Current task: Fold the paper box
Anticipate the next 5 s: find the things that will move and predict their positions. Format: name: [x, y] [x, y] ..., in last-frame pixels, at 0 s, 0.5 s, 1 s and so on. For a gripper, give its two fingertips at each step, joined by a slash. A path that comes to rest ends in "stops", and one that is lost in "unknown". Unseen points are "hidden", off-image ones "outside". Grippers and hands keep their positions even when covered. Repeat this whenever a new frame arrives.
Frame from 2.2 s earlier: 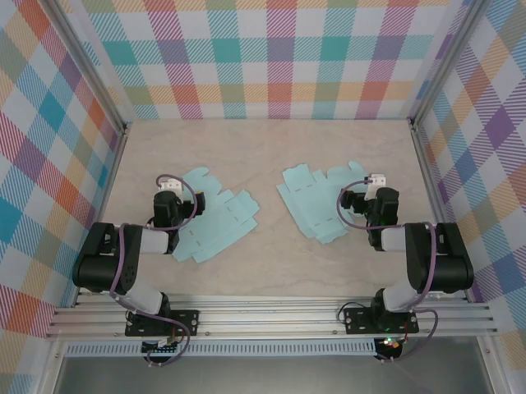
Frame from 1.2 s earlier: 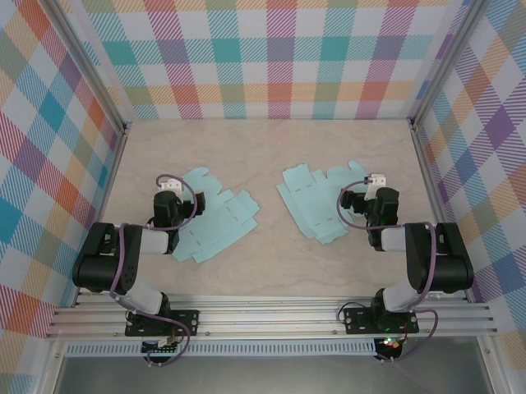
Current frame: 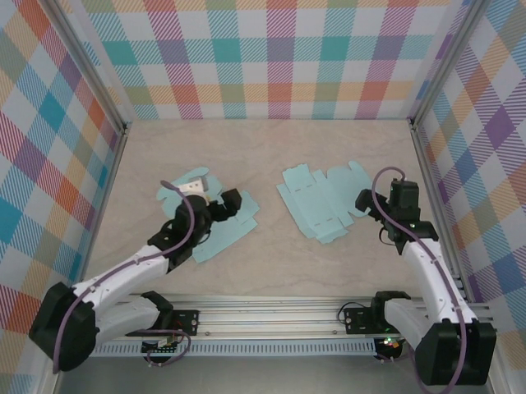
light blue paper box blank: [325, 199] [325, 199] [328, 198] [330, 198] [333, 197] [331, 194] [313, 207] [305, 213] [301, 215] [301, 210] [301, 208]
robot's left gripper: [209, 197]/[234, 191] [274, 212]/[293, 207] [296, 230]/[312, 225] [303, 231]/[316, 226] [310, 224]/[310, 224] [295, 206]/[295, 206] [269, 193]/[269, 193] [272, 182]/[272, 182] [280, 177]/[280, 177] [280, 174]/[280, 174] [281, 173]/[281, 173]
robot's right gripper: [365, 198]/[392, 211] [364, 212]/[391, 226] [365, 211]/[392, 225] [366, 209]/[394, 223] [365, 209]/[392, 222] [350, 205]/[375, 215] [342, 183]/[366, 191] [343, 171]/[362, 176] [340, 160]/[355, 168] [327, 168]/[340, 177] [323, 177]/[334, 186]

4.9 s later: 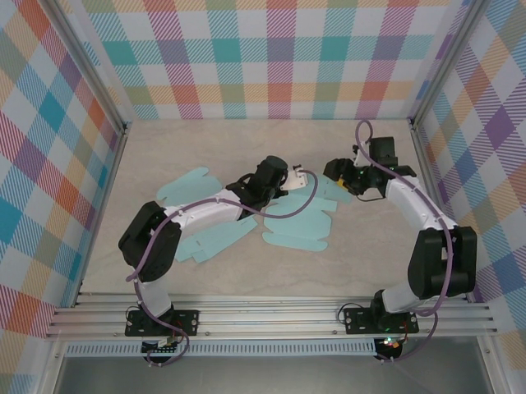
light blue paper box blank: [301, 207] [303, 211] [301, 213] [301, 215] [303, 217] [304, 218] [302, 220] [302, 215] [303, 210] stops
robot's left gripper: [281, 171]/[281, 171] [283, 177]/[283, 177] [282, 179]/[282, 180] [282, 182]/[282, 182] [289, 178]/[291, 194] [294, 182]/[294, 190] [292, 181]/[292, 182] [289, 182]/[289, 182] [289, 177]/[289, 177] stops
robot's right gripper: [324, 173]/[336, 182] [322, 172]/[332, 182] [322, 176]/[329, 183] [321, 179]/[326, 183] [321, 178]/[325, 181] [319, 177]/[323, 180] [327, 175]/[333, 180] [339, 204]/[345, 209] [334, 202]/[340, 208] [332, 198]/[338, 205] [328, 195]/[331, 198]

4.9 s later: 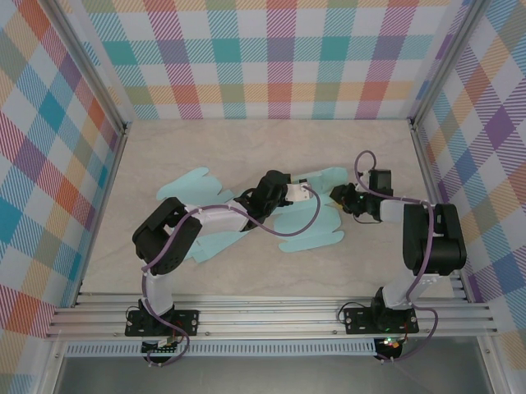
robot's right gripper: [329, 195]/[332, 199] [318, 193]/[323, 197] [316, 189]/[320, 194] [306, 189]/[310, 194] [322, 182]/[329, 188] [361, 159]/[367, 167] [348, 168]/[353, 175] [336, 175]/[341, 182] [332, 180]/[337, 186] [328, 188]/[333, 193] [325, 188]/[331, 192]

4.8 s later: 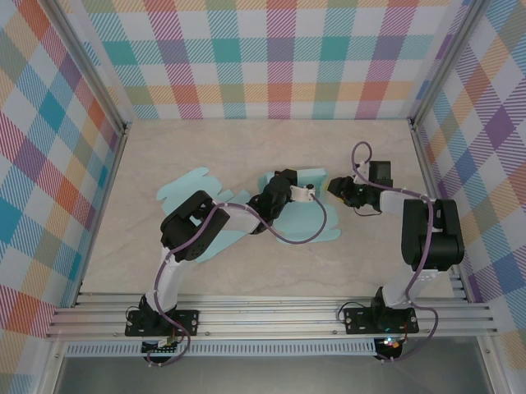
light blue paper box blank: [302, 205] [302, 205] [302, 204] [302, 205] [302, 205] [304, 205] [309, 198] stops
robot's left gripper: [294, 171]/[294, 172] [294, 171]/[294, 172] [294, 171]/[294, 172] [294, 172]/[294, 173] [293, 172]/[293, 172] [294, 171]/[294, 171] [292, 163]/[297, 174] [261, 151]/[284, 164] [250, 156]/[278, 155] [258, 168]/[286, 169] [265, 174]/[292, 175]
robot's right gripper: [326, 188]/[332, 193] [322, 188]/[329, 192] [319, 187]/[328, 192] [317, 181]/[326, 185] [320, 180]/[324, 181] [324, 180]/[326, 180] [334, 181]/[336, 181] stops

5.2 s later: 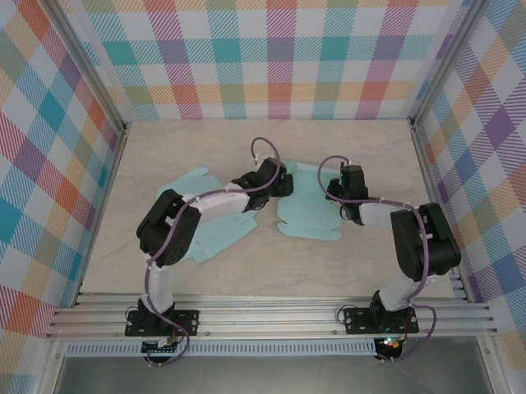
robot's left gripper: [260, 182]/[286, 181] [260, 198]/[278, 193] [275, 196]/[290, 193] [285, 188]/[294, 186] [294, 185]/[301, 184] [282, 186]/[294, 186] [247, 171]/[259, 169] [246, 176]/[257, 175] [274, 180]/[283, 182] [281, 183]/[291, 186] [277, 187]/[287, 191]

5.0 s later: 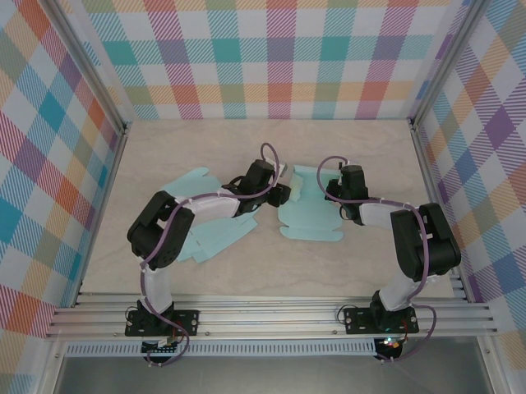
light blue paper box blank: [311, 203] [311, 203] [310, 203] [309, 203] [304, 201] [295, 200] [293, 204] [293, 209] [293, 214] [292, 216] [296, 220]
robot's left gripper: [277, 187]/[287, 191] [274, 182]/[287, 188] [280, 177]/[293, 184] [284, 178]/[295, 184] [283, 178]/[288, 180] [274, 171]/[277, 172] [271, 170]/[274, 171] [267, 172]/[280, 176] [266, 180]/[281, 185] [276, 184]/[280, 185] [273, 184]/[284, 186]
robot's right gripper: [332, 185]/[333, 185] [332, 185]/[333, 185] [332, 185]/[333, 185] [332, 185]/[333, 185] [328, 184]/[329, 184] [318, 185]/[319, 185] [316, 190]/[317, 190] [320, 196]/[321, 196] [323, 202]/[324, 202] [324, 204]/[325, 205] [325, 207]/[327, 207]

